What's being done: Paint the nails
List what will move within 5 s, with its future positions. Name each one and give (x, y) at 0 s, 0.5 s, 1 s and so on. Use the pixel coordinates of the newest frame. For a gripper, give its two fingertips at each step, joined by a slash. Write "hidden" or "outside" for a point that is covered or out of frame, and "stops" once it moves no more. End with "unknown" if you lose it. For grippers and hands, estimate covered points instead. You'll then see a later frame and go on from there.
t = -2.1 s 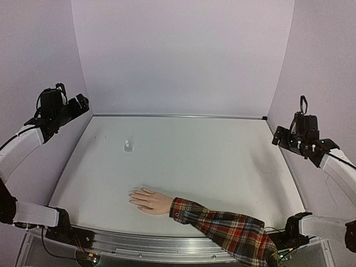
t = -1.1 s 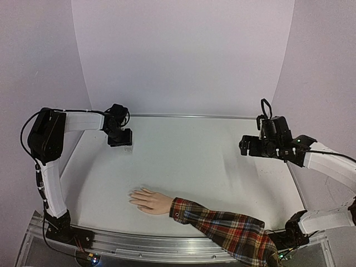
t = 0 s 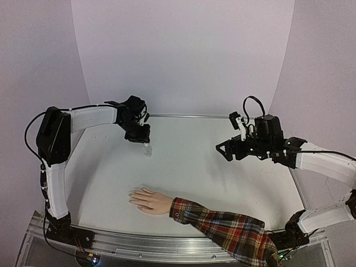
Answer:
clear nail polish bottle: (148, 150) (176, 140) (183, 139) (183, 141) (184, 141) (183, 141) (183, 142) (184, 141) (187, 139) stops
white brush cap: (146, 144) (173, 134) (179, 133) (181, 135) (181, 135) (181, 136) (181, 136) (182, 135) (185, 132) (186, 129) (185, 128)
left gripper: (145, 142)/(149, 142) (173, 133)/(177, 132) (180, 132)/(184, 131) (181, 134)/(185, 133) (181, 135)/(185, 133) (181, 135)/(185, 133) (181, 135)/(185, 133) (182, 132)/(185, 130) (187, 129)/(187, 127) (192, 128)/(189, 126) (192, 126)/(190, 124)
right gripper: (216, 148)/(219, 145) (197, 151)/(206, 140) (186, 144)/(193, 135) (182, 144)/(188, 137) (180, 144)/(187, 137) (179, 143)/(186, 137) (179, 143)/(185, 138) (181, 142)/(186, 138) (183, 140)/(188, 136) stops

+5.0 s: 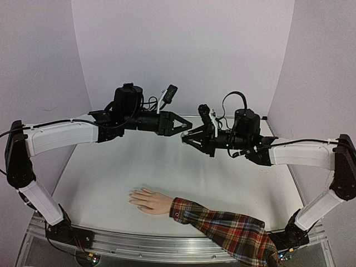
clear nail polish bottle: (185, 137) (185, 136) (187, 131) (195, 124) (192, 123) (187, 127) (190, 121) (190, 118) (188, 123) (186, 125) (184, 125)
white brush cap: (185, 128) (184, 127) (187, 122) (193, 117) (190, 115) (187, 118) (189, 112) (188, 110) (187, 114) (185, 115) (184, 115)
left gripper: (192, 126)/(190, 124) (190, 126)/(189, 124) (190, 122)/(189, 119) (195, 116)/(193, 113) (183, 111)/(181, 108) (189, 117)/(188, 115) (192, 110)/(191, 108) (191, 110)/(188, 107) (193, 116)/(191, 114) (191, 115)/(190, 113) (189, 114)/(188, 112)
right gripper: (182, 139)/(186, 134) (181, 137)/(186, 133) (184, 132)/(188, 128) (191, 125)/(196, 122) (188, 124)/(192, 121) (184, 127)/(189, 124) (186, 121)/(191, 118) (186, 120)/(192, 117) (184, 124)/(188, 121) (182, 125)/(187, 122) (181, 125)/(185, 122)

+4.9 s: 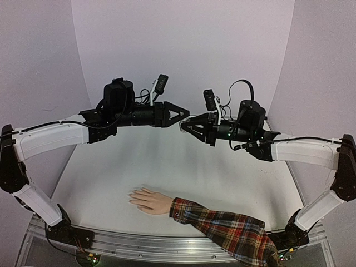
clear nail polish bottle: (184, 126) (185, 122) (187, 121) (191, 118) (184, 123) (183, 113) (188, 116) (191, 121) (185, 124) (185, 116) (192, 116)
white brush cap: (184, 116) (184, 113) (185, 112) (189, 110) (183, 113) (182, 103) (185, 108) (189, 110) (184, 113) (185, 106) (189, 108)
left gripper: (189, 114)/(188, 112) (188, 113)/(187, 111) (188, 112)/(186, 109) (185, 104)/(182, 101) (187, 106)/(186, 103) (186, 99)/(184, 96) (193, 108)/(185, 104) (188, 109)/(185, 106) (188, 110)/(187, 107) (189, 102)/(187, 100) (198, 109)/(188, 105)
right gripper: (181, 126)/(185, 122) (181, 122)/(186, 119) (183, 121)/(188, 118) (187, 120)/(192, 116) (181, 123)/(186, 119) (179, 113)/(185, 110) (184, 118)/(189, 114) (188, 121)/(192, 117) (182, 125)/(187, 120) (181, 116)/(186, 113) (188, 118)/(194, 114)

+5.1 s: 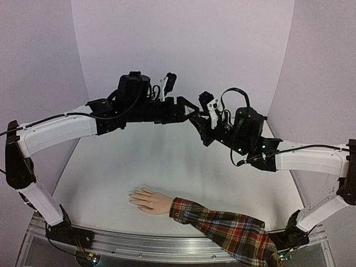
clear nail polish bottle: (193, 116) (190, 122) (187, 118) (188, 110) (192, 119) (190, 116) (189, 108) (193, 114) (194, 119) (193, 119) (198, 115)
white brush cap: (190, 108) (189, 112) (186, 108) (186, 100) (191, 110) (188, 107) (187, 99) (191, 106) (193, 107) (192, 108) (195, 105)
left gripper: (199, 110)/(188, 106) (191, 109)/(190, 106) (189, 104)/(188, 102) (188, 97)/(186, 95) (192, 106)/(191, 103) (191, 102)/(189, 99) (190, 95)/(187, 93) (199, 108)/(190, 104) (198, 109)/(196, 106) (198, 107)/(195, 104) (202, 105)/(197, 102)
right gripper: (189, 118)/(195, 115) (186, 123)/(191, 119) (184, 118)/(189, 115) (185, 111)/(191, 108) (189, 120)/(194, 116) (186, 116)/(191, 113) (184, 108)/(190, 105) (190, 116)/(195, 112) (191, 119)/(196, 115) (190, 119)/(195, 115) (193, 115)/(199, 112)

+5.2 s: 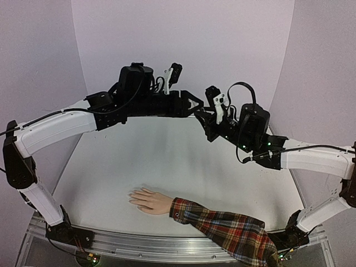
clear nail polish bottle: (199, 113) (193, 120) (191, 121) (189, 119) (189, 118) (190, 118) (202, 122) (231, 125) (250, 128) (252, 132) (251, 133)
white brush cap: (196, 104) (189, 112) (187, 113) (184, 109) (183, 108) (181, 107) (171, 115) (150, 154) (129, 183) (123, 184) (124, 187)
left gripper: (204, 104)/(197, 101) (191, 105)/(186, 103) (191, 111)/(187, 109) (187, 108)/(184, 107) (186, 107)/(182, 106) (184, 105)/(180, 105) (174, 113)/(171, 113) (152, 152)/(149, 152) (130, 181)/(129, 180) (124, 183)/(123, 181) (125, 186)/(124, 184)
right gripper: (195, 113)/(201, 111) (188, 122)/(195, 117) (187, 123)/(193, 118) (185, 120)/(191, 117) (185, 120)/(192, 116) (185, 119)/(192, 115) (198, 123)/(204, 120) (226, 126)/(233, 122) (246, 130)/(252, 125) (247, 134)/(254, 129) (246, 135)/(253, 131)

